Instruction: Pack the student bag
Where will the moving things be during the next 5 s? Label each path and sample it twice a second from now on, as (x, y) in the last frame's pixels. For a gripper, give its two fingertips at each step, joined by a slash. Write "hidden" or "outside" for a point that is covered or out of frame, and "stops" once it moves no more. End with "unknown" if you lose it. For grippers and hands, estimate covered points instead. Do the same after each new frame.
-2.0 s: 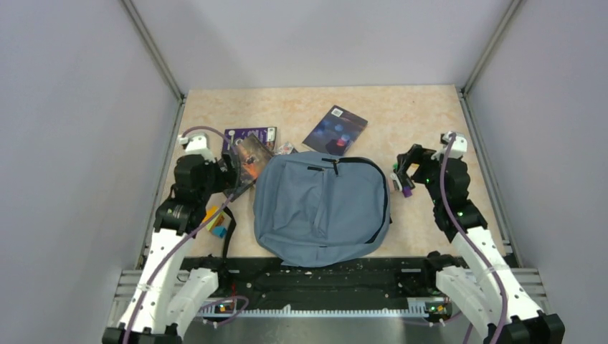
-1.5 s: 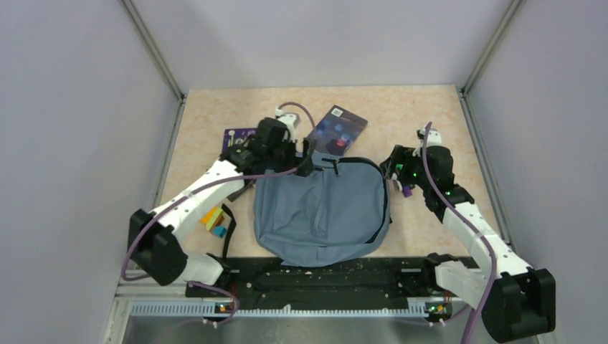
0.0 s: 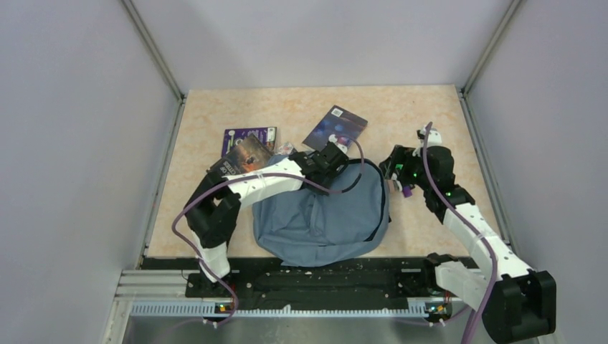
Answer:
robot's right gripper: (381, 164)/(402, 166) (378, 158)/(399, 158) (359, 165)/(372, 163) (340, 177)/(350, 175) (339, 180)/(348, 179) (340, 179)/(341, 179) (347, 171)/(347, 171) (356, 168)/(356, 168) (358, 168)/(358, 168) (334, 161)/(336, 161) (330, 158)/(342, 156)

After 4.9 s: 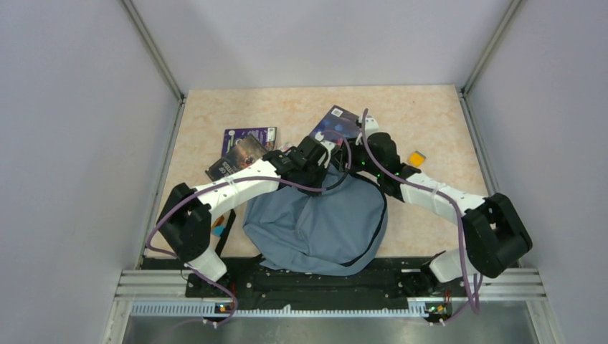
robot's left gripper: (320, 194)/(320, 194) (319, 194)/(319, 194) (319, 194)/(319, 194) (319, 194)/(319, 194) (319, 194)/(319, 194) (319, 194)/(319, 194) (318, 192)/(318, 192) (315, 189)/(315, 189) (313, 186)/(313, 186) stops
robot's right gripper: (330, 158)/(340, 157) (345, 151)/(365, 148) (342, 155)/(357, 152) (334, 156)/(347, 153) (332, 162)/(342, 159) (337, 160)/(337, 160) (348, 153)/(348, 153) (355, 157)/(355, 157) (360, 155)/(360, 155) (364, 155)/(364, 154) (338, 154)/(352, 151)

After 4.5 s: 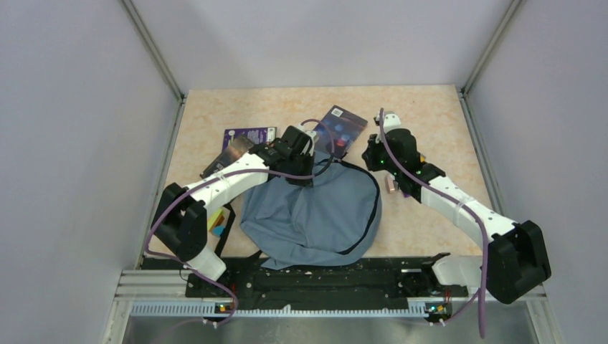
blue-grey backpack: (312, 211) (312, 211) (312, 211) (312, 211) (312, 211) (312, 211) (310, 210) (308, 208) (306, 207) (301, 206) (297, 206)
robot's left gripper: (311, 185)/(311, 185) (311, 185)/(311, 185) (311, 185)/(311, 185) (311, 185)/(311, 185) (311, 185)/(311, 185) (311, 185)/(311, 185) (309, 184)/(309, 184) (306, 180)/(306, 180) (304, 180)/(304, 180) (301, 179)/(301, 179) (297, 179)/(297, 179)
robot's right gripper: (363, 155)/(364, 154) (338, 153)/(352, 151) (341, 152)/(344, 151) (347, 153)/(347, 153) (356, 160)/(356, 160) (362, 162)/(362, 162) (368, 162)/(368, 162) (375, 162)/(375, 162) (374, 175)/(374, 175) (373, 185)/(373, 185) (368, 195)/(368, 195)

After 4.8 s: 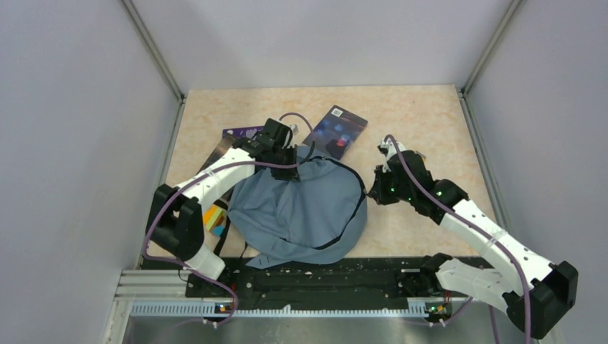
robot's left gripper: (298, 179)/(298, 179) (295, 179)/(295, 179) (292, 179)/(294, 179) (292, 160)/(314, 164) (331, 189)/(347, 199) (356, 185)/(368, 201) (360, 187)/(372, 202) (361, 186)/(371, 196) (364, 186)/(372, 194) (369, 187)/(372, 190) (369, 187)/(369, 187)
robot's right gripper: (370, 193)/(370, 193) (363, 201)/(363, 201) (359, 204)/(359, 204) (362, 200)/(362, 200) (366, 191)/(366, 191) (367, 188)/(367, 188) (367, 185)/(367, 185) (366, 184)/(366, 184) (366, 184)/(366, 184) (366, 183)/(366, 183) (368, 173)/(389, 176)

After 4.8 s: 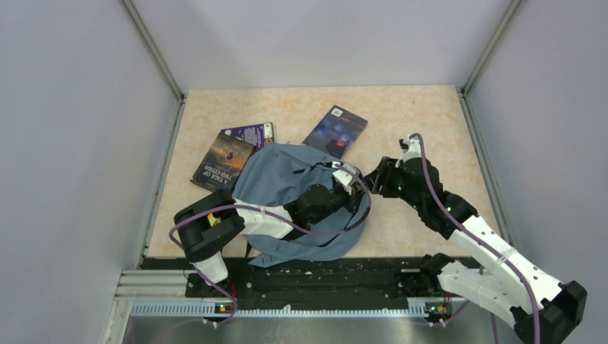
robot's left gripper: (369, 186)/(369, 186) (362, 198)/(362, 198) (360, 200)/(360, 200) (360, 201)/(360, 201) (358, 202)/(358, 202) (355, 208)/(355, 208) (350, 214)/(350, 214) (339, 217)/(339, 217) (336, 220)/(336, 220) (354, 217)/(354, 217) (357, 218)/(357, 218)
robot's right gripper: (365, 177)/(377, 178) (371, 174)/(395, 177) (354, 184)/(372, 185) (354, 191)/(359, 191) (355, 191)/(356, 191) (358, 185)/(358, 185) (359, 177)/(359, 177) (359, 170)/(359, 170) (355, 166)/(360, 166) (358, 173)/(378, 172) (355, 202)/(368, 202)

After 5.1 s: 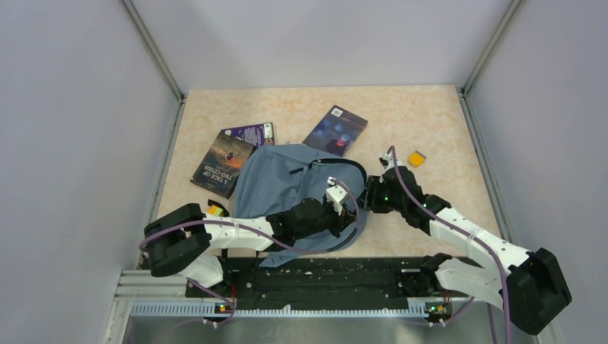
robot's left gripper: (358, 218)/(358, 218) (357, 218)/(357, 218) (352, 221)/(352, 221) (345, 223)/(345, 223) (345, 228)/(345, 228) (349, 229)/(349, 229) (351, 228)/(351, 228) (347, 225)/(347, 225) (337, 227)/(337, 227) (331, 228)/(331, 228) (342, 239)/(342, 239)
robot's right gripper: (357, 202)/(365, 202) (365, 199)/(365, 199) (367, 197)/(367, 197) (368, 195)/(368, 195) (363, 191)/(378, 192) (350, 205)/(369, 206) (362, 206)/(362, 206) (363, 204)/(363, 204) (360, 203)/(360, 203) (357, 200)/(357, 200) (365, 186)/(381, 187)

